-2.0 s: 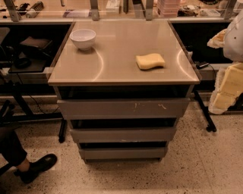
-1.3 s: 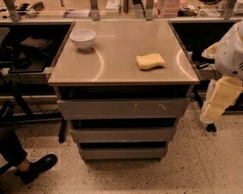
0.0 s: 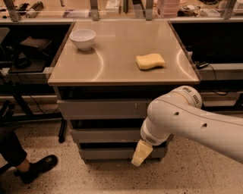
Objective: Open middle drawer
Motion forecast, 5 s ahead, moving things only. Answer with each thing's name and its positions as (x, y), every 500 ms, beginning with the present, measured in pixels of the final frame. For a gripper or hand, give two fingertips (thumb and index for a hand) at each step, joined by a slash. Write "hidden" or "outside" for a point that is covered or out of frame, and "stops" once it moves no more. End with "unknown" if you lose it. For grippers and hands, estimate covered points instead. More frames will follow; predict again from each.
robot gripper: (135, 164)/(153, 113) (134, 165)/(151, 116) (128, 168)/(144, 124) (130, 165)/(144, 121) (130, 160)/(143, 117) (129, 155)/(142, 114) (129, 155)/(143, 116) (132, 155)/(146, 119) (132, 152)/(147, 119) (132, 150)/(148, 118) (134, 151)/(150, 120)

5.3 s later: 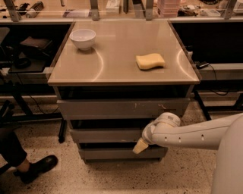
robot gripper: (135, 152)/(151, 121) (133, 151)/(150, 120) (132, 149)/(149, 120) (132, 147)/(149, 119) (132, 146)/(149, 121) (132, 147)/(151, 123) (133, 144)/(150, 125) (136, 138)/(147, 127) (137, 138)/(145, 130) stops

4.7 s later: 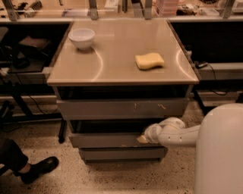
robot gripper: (137, 139)/(144, 131) (137, 139)/(144, 131) (137, 139)/(144, 130) (138, 139)/(144, 131) (140, 136)/(143, 132) (140, 136)/(143, 132) (140, 136)/(143, 132) (139, 140)/(146, 130) (135, 150)/(153, 125) (134, 146)/(152, 121) (134, 145)/(152, 120)

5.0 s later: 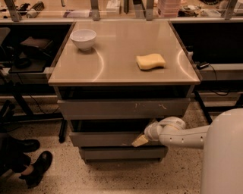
gray drawer: (123, 134) (123, 134) (123, 133) (123, 134) (123, 135) (123, 136) (124, 138) (124, 138) (124, 140) stops
robot gripper: (134, 145)/(152, 120) (135, 141)/(147, 123) (136, 136)/(143, 127) (137, 137)/(143, 129) (138, 139)/(143, 130) (138, 141)/(143, 133) (139, 145)/(143, 136) (140, 146)/(143, 138) (141, 151)/(144, 142) (141, 152)/(144, 143) (142, 153)/(144, 144)
human hand: outside outside (17, 155)/(2, 155) (14, 154)/(1, 154) (11, 153)/(0, 152) (11, 151)/(1, 150) (19, 151)/(4, 149) (8, 167)/(2, 161) (22, 156)/(8, 153) outside outside

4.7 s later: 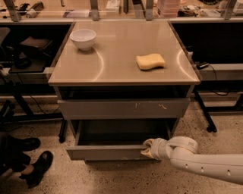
gray drawer: (124, 141) (124, 141) (124, 142) (124, 142) (124, 143) (124, 144) (124, 145) (124, 145) (124, 146) stops
robot gripper: (141, 152)/(144, 143) (142, 153)/(144, 144) (142, 154)/(144, 145) (142, 155)/(144, 146) (143, 157)/(145, 147) (144, 159)/(146, 149) (144, 160)/(146, 150) (143, 160)/(146, 151) (144, 162)/(146, 152) (144, 164)/(146, 154) (145, 166)/(147, 156)
human hand: outside outside outside (11, 185)/(0, 182) outside (10, 178)/(2, 174) outside outside outside outside outside

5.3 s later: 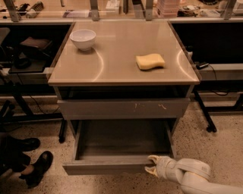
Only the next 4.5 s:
robot gripper: (145, 168)/(148, 158) (146, 169)/(149, 159) (146, 170)/(149, 159) (147, 171)/(149, 161) (147, 172)/(149, 162) (147, 173)/(150, 162) (147, 174)/(150, 163) stops

